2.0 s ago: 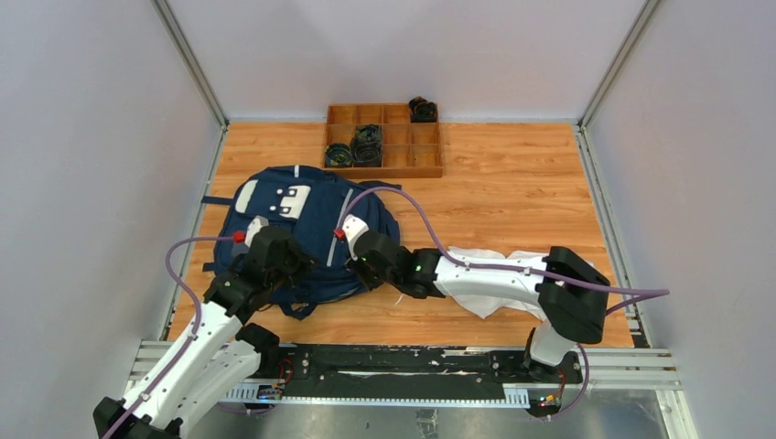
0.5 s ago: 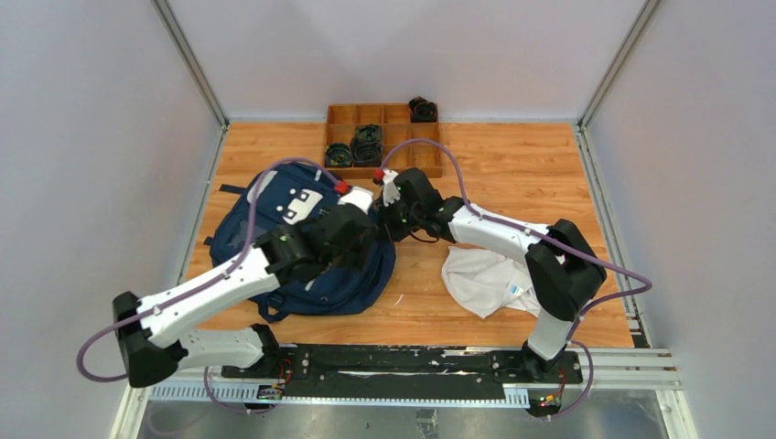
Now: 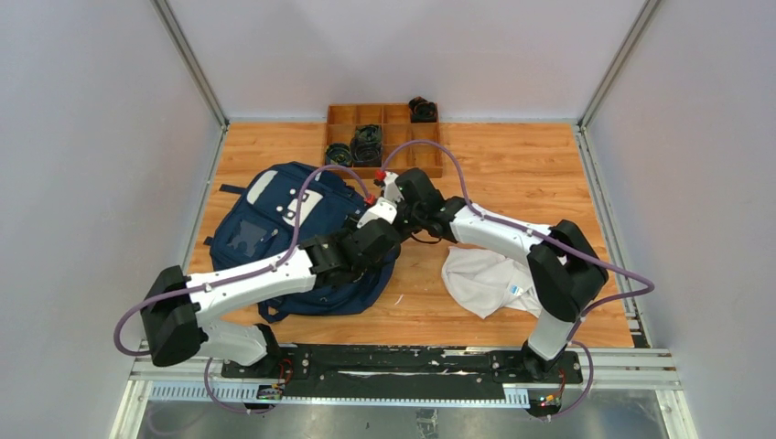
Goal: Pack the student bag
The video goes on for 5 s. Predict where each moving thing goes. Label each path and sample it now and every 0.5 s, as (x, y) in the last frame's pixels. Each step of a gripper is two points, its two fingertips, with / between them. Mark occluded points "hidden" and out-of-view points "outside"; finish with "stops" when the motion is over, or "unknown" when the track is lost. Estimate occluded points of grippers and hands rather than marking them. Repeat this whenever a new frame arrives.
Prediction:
navy blue backpack: (303, 241) (304, 241) (306, 242) (307, 246) (298, 252) (296, 253) (302, 253) (328, 253) (338, 252) stops
robot's left gripper: (351, 240)/(372, 250) (353, 244)/(359, 246) (357, 247)/(357, 247) (349, 257)/(349, 257) (341, 264)/(341, 264) (342, 255)/(342, 255) (338, 250)/(338, 250) (366, 247)/(366, 247) (360, 228)/(380, 231) (294, 287)/(315, 279) (298, 286)/(310, 278)
robot's right gripper: (375, 242)/(375, 242) (376, 244)/(376, 244) (379, 244)/(379, 244) (372, 227)/(372, 227) (357, 231)/(357, 231) (394, 223)/(409, 218) (361, 243)/(372, 239) (390, 242)/(390, 242) (420, 225)/(437, 222) (436, 246)/(452, 244) (437, 245)/(453, 243)

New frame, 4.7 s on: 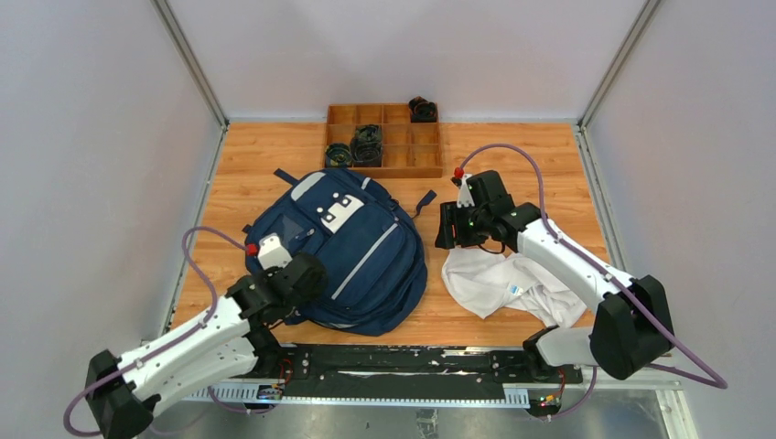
navy blue backpack: (338, 252) (338, 252) (338, 252) (337, 251) (335, 252) (334, 253) (333, 253) (333, 253) (358, 259) (371, 254) (372, 253)
robot's left gripper: (292, 290)/(313, 279) (302, 283)/(308, 280) (304, 283)/(309, 280) (297, 291)/(306, 285) (289, 294)/(300, 286) (284, 295)/(296, 287) (285, 293)/(297, 285) (286, 290)/(297, 283) (283, 280)/(305, 268) (310, 266)/(333, 263) (324, 294)/(339, 293)
robot's right gripper: (436, 244)/(453, 241) (435, 248)/(450, 246) (434, 252)/(448, 251) (432, 254)/(446, 253) (430, 255)/(443, 253) (428, 257)/(441, 256) (400, 260)/(415, 260) (404, 260)/(404, 260) (439, 263)/(439, 263) (454, 237)/(462, 238) (462, 224)/(480, 225)

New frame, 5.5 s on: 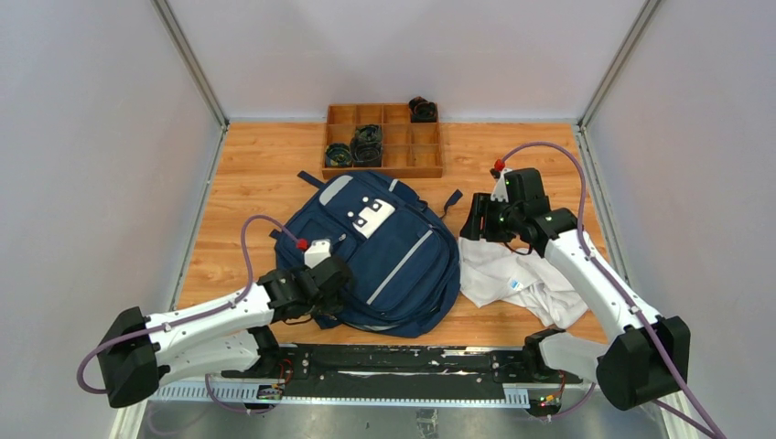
navy blue backpack: (372, 253) (372, 253) (373, 254) (373, 254) (373, 255) (373, 255) (362, 257) (360, 264) stops
robot's left gripper: (330, 302)/(340, 301) (340, 303)/(341, 303) (349, 309)/(349, 309) (349, 308)/(350, 308) (348, 309)/(353, 309) (355, 312)/(355, 312) (406, 330)/(407, 330) (431, 304)/(446, 315) (390, 300)/(406, 312) (415, 295)/(429, 308) (400, 299)/(413, 318)
robot's right gripper: (461, 233)/(478, 234) (460, 238)/(477, 239) (448, 268)/(463, 271) (449, 273)/(451, 274) (447, 272)/(450, 273) (445, 272)/(448, 273) (432, 270)/(434, 270) (442, 265)/(453, 267) (436, 289)/(447, 286) (456, 269)/(463, 271) (461, 271)/(468, 274)

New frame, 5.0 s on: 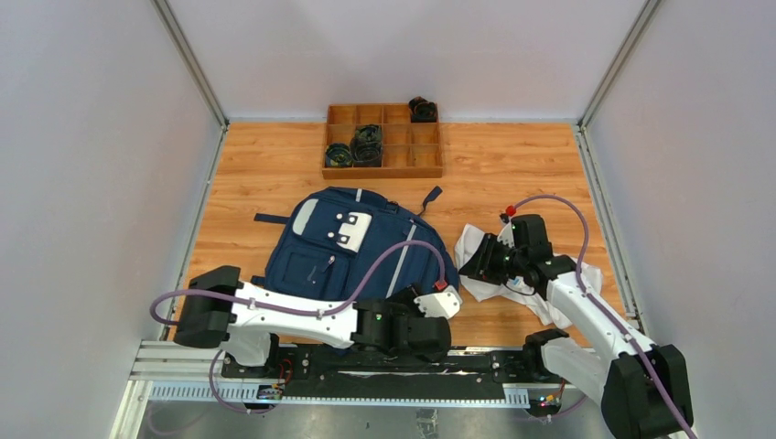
robot's left gripper: (400, 299)/(414, 318) (402, 301)/(402, 301) (389, 289)/(389, 289) (390, 290)/(390, 290) (387, 288)/(387, 288) (387, 291)/(387, 291) (386, 291)/(386, 291) (384, 290)/(384, 290) (386, 303)/(386, 303) (383, 298)/(385, 300) (299, 262)/(333, 255)
robot's right gripper: (461, 271)/(468, 274) (456, 273)/(465, 275) (435, 287)/(442, 291) (425, 293)/(433, 286) (417, 306)/(426, 294) (411, 314)/(419, 299) (414, 304)/(415, 303) (423, 293)/(423, 293) (442, 268)/(442, 268) (434, 238)/(434, 238) (437, 243)/(437, 243)

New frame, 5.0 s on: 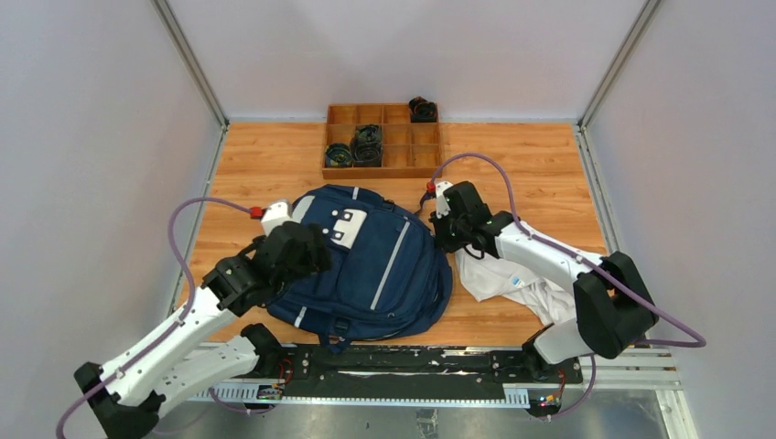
navy blue backpack: (356, 263) (356, 263) (356, 263) (356, 263) (356, 263) (341, 269) (341, 273) (340, 276) (338, 277) (338, 276) (341, 263)
robot's left gripper: (294, 262)/(329, 253) (275, 258)/(305, 241) (321, 224)/(353, 225) (387, 247)/(417, 259) (407, 249)/(407, 249) (390, 276)/(390, 276) (387, 287)/(387, 287) (386, 290)/(386, 290) (383, 289)/(383, 289) (378, 258)/(378, 258) (369, 218)/(387, 221)
robot's right gripper: (437, 244)/(437, 244) (437, 250)/(437, 250) (426, 229)/(426, 229) (422, 228)/(422, 228) (423, 230)/(423, 230) (416, 242)/(416, 242) (392, 230)/(392, 230) (376, 221)/(376, 221) (373, 222)/(379, 217) (433, 220)/(453, 217) (439, 256)/(458, 257)

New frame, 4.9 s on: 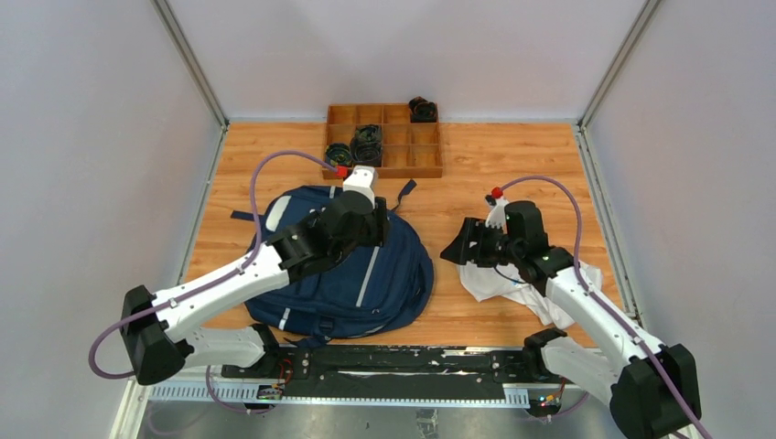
navy blue backpack: (341, 263) (340, 263) (337, 263) (340, 253) (343, 241) (345, 232) stops
robot's left gripper: (372, 220)/(389, 223) (313, 262)/(334, 263) (309, 278)/(328, 279) (318, 283)/(335, 286) (322, 278)/(341, 284) (338, 255)/(361, 264) (340, 264)/(363, 274) (341, 264)/(363, 275) (354, 258)/(372, 275) (360, 251)/(374, 266) (364, 257)/(364, 257)
robot's right gripper: (441, 254)/(460, 256) (416, 277)/(436, 279) (419, 282)/(419, 282) (405, 236)/(406, 236) (416, 199)/(417, 199) (412, 164)/(438, 158) (418, 256)/(432, 253) (403, 258)/(422, 263) (403, 249)/(421, 257) (423, 249)/(443, 256) (430, 251)/(450, 259)

